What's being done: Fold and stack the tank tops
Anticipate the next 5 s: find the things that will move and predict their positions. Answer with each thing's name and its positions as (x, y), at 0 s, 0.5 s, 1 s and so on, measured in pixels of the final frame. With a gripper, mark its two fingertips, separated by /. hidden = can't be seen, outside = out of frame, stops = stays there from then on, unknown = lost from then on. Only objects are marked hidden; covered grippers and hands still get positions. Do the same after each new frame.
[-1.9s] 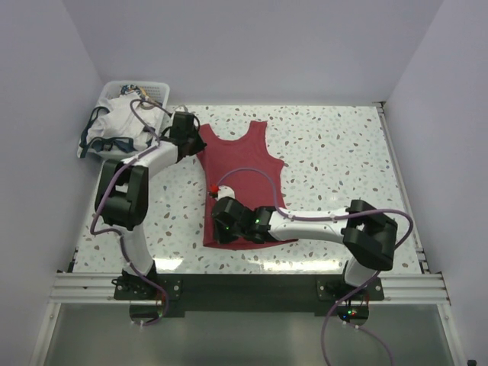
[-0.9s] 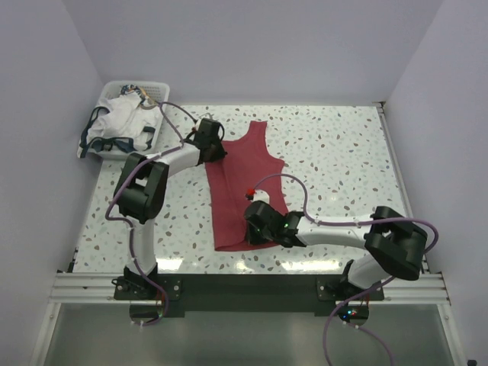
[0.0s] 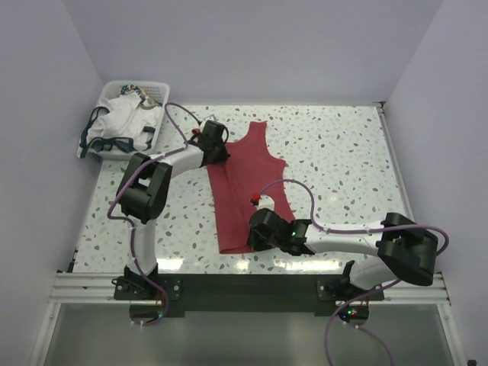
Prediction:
red tank top: (250, 191) (252, 194) (252, 194) (252, 194) (244, 194) (237, 195) stops
robot's left gripper: (226, 158)/(226, 158) (232, 160)/(232, 160) (233, 163)/(236, 162) (231, 161)/(238, 160) (230, 158)/(236, 157) (226, 157)/(237, 155) (221, 128)/(239, 125) (241, 184)/(254, 186) (262, 233)/(276, 240) (268, 245)/(281, 252) (271, 251)/(274, 253)
robot's right gripper: (248, 243)/(248, 243) (250, 247)/(250, 247) (253, 247)/(260, 246) (240, 228)/(248, 225) (223, 240)/(229, 236) (201, 242)/(210, 238) (213, 204)/(225, 201) (281, 171)/(288, 173) (274, 177)/(281, 179) (277, 176)/(278, 176) (278, 175)/(279, 176)

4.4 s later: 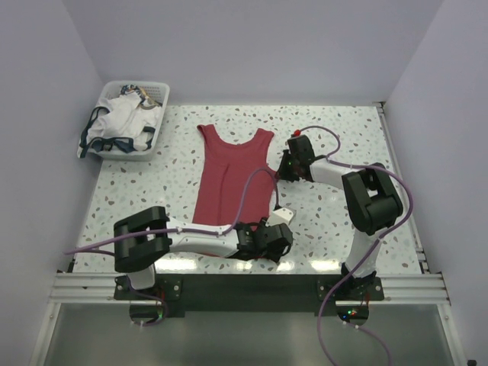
red tank top: (236, 195) (236, 195) (242, 196) (246, 195) (242, 194) (239, 194) stops
robot's left gripper: (267, 243)/(280, 251) (270, 250)/(275, 253) (277, 255)/(277, 255) (274, 252)/(274, 252) (251, 250)/(251, 250) (235, 252)/(235, 252) (231, 254)/(231, 254) (226, 253)/(236, 254) (225, 232)/(234, 232) (222, 214)/(229, 214) (236, 207)/(242, 208)
robot's right gripper: (277, 176)/(279, 176) (278, 176)/(279, 176) (283, 174)/(284, 175) (291, 174)/(292, 174) (264, 163)/(266, 163) (246, 165)/(248, 165) (244, 168)/(246, 168) (239, 166)/(251, 164) (251, 150)/(258, 150) (272, 151)/(283, 151) (276, 139)/(286, 139)

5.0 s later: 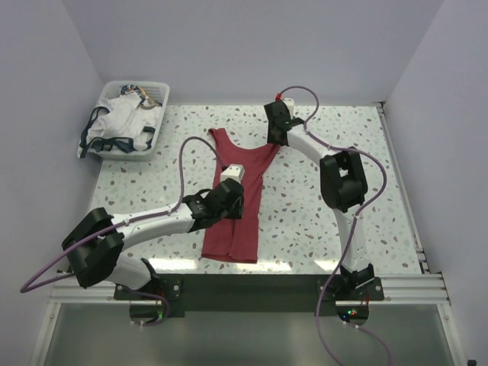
robot's left gripper: (237, 207)/(243, 208) (246, 216)/(250, 217) (249, 224)/(252, 225) (255, 227)/(257, 228) (258, 229)/(260, 230) (259, 230)/(260, 231) (258, 229)/(263, 231) (243, 186)/(252, 187) (197, 145)/(204, 142) (196, 134)/(201, 131) (200, 129)/(204, 126)
robot's right gripper: (276, 139)/(286, 139) (277, 140)/(285, 141) (281, 139)/(281, 139) (281, 138)/(281, 138) (269, 125)/(269, 125) (262, 134)/(264, 134) (254, 132)/(267, 130) (250, 112)/(271, 110) (252, 135)/(268, 133) (245, 173)/(256, 171) (247, 173)/(258, 171)

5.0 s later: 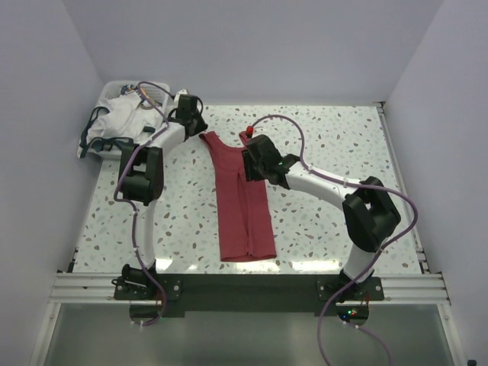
red tank top: (242, 196) (242, 196) (242, 196) (242, 196) (242, 196) (242, 206) (239, 203) (238, 195) (236, 191) stops
robot's left gripper: (200, 129)/(204, 126) (190, 148)/(199, 143) (212, 230)/(223, 228) (214, 246)/(225, 243) (226, 257)/(232, 255) (232, 274)/(232, 274) (226, 261)/(226, 261) (222, 222)/(222, 222) (218, 198)/(219, 198) (212, 184)/(221, 181) (226, 201)/(226, 201)
robot's right gripper: (247, 173)/(258, 171) (260, 193)/(271, 190) (277, 237)/(290, 237) (268, 249)/(280, 249) (272, 251)/(274, 251) (276, 260)/(277, 260) (270, 246)/(270, 246) (260, 214)/(260, 214) (255, 189)/(259, 189) (249, 178)/(260, 178) (236, 187)/(239, 186)

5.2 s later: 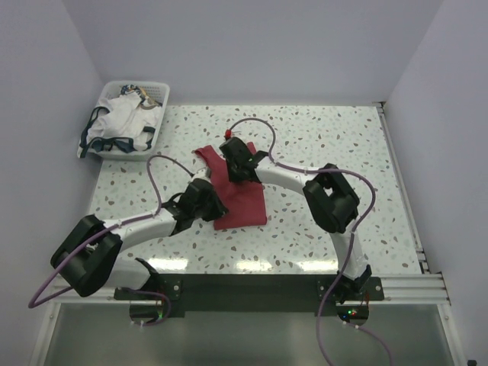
red tank top: (236, 191) (236, 191) (236, 189) (235, 190) (241, 208) (245, 219) stops
robot's left gripper: (227, 210)/(227, 210) (224, 212)/(226, 212) (225, 191)/(226, 191) (221, 190)/(223, 190) (228, 213)/(231, 213) (220, 199)/(225, 197) (201, 180)/(201, 180) (182, 171)/(182, 171) (178, 165)/(178, 165) (175, 161)/(175, 161) (199, 174)/(199, 174)
robot's right gripper: (232, 176)/(235, 176) (238, 171)/(243, 170) (245, 201)/(250, 200) (250, 214)/(255, 213) (257, 241)/(262, 239) (258, 238)/(268, 235) (224, 198)/(231, 196) (206, 185)/(216, 179) (204, 180)/(212, 174) (210, 178)/(211, 177) (221, 164)/(222, 164)

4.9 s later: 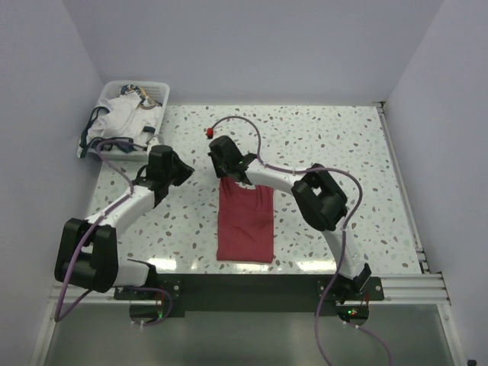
robot's left gripper: (192, 170)/(192, 170) (210, 181)/(210, 181) (222, 178)/(224, 177) (225, 172)/(228, 171) (227, 169)/(230, 168) (228, 166)/(231, 165) (232, 166)/(234, 164) (230, 166)/(233, 165) (231, 165)/(235, 163) stops
robot's right gripper: (219, 168)/(219, 168) (224, 172)/(224, 172) (231, 170)/(231, 170) (231, 167)/(232, 167) (231, 164)/(236, 166) (237, 165)/(240, 166) (238, 161)/(238, 161) (233, 158)/(233, 158) (242, 147)/(249, 149) (272, 159)/(279, 160) (274, 177)/(276, 177)

